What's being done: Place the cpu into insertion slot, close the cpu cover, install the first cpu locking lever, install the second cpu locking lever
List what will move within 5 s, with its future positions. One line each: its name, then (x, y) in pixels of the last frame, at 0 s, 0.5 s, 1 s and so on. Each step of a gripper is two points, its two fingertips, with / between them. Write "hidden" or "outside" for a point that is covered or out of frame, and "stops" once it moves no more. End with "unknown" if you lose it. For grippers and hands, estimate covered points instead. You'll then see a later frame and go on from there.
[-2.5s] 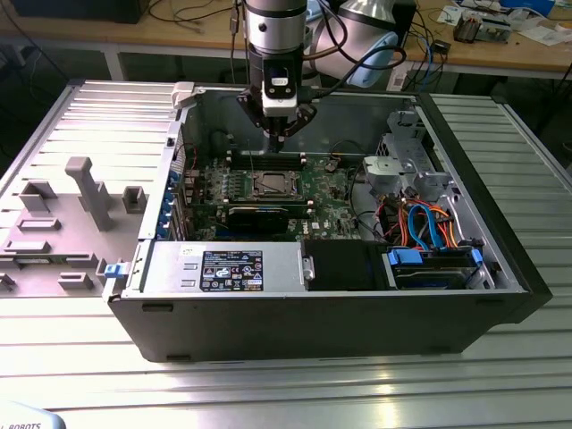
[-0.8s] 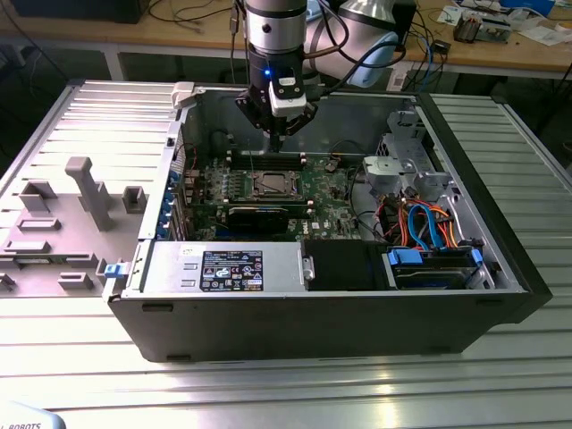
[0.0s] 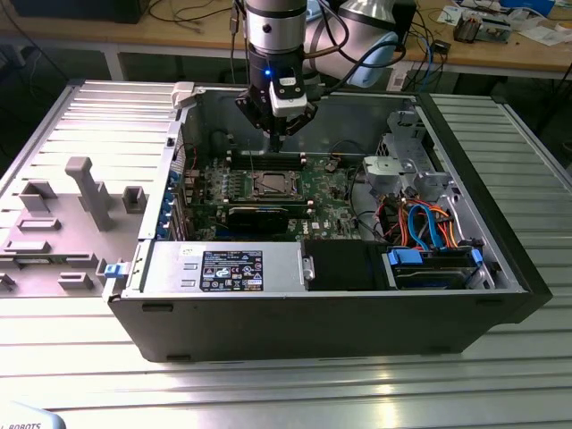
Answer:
gripper: (276, 149)/(276, 149) (276, 149)/(276, 149) (276, 149)/(276, 149) (276, 149)/(276, 149) (276, 149)/(276, 149) (276, 149)/(275, 149) (272, 150)/(272, 150) (268, 150)/(268, 150) (261, 151)/(260, 151) (253, 152)/(253, 152) (247, 153)/(247, 153)

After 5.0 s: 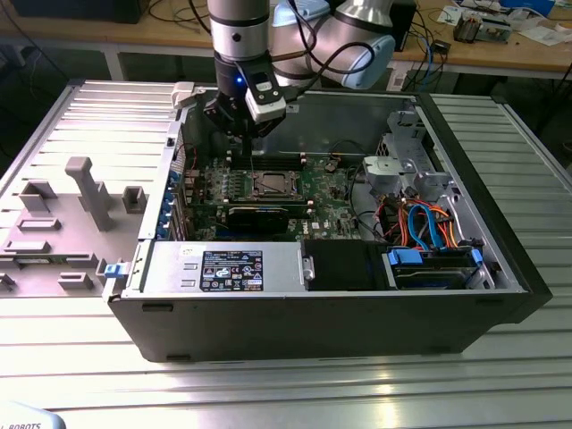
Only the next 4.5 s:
metal CPU locking lever: (251, 156) (251, 156) (251, 156) (251, 156) (251, 156) (251, 156) (251, 156) (253, 156) (258, 158) (267, 162)

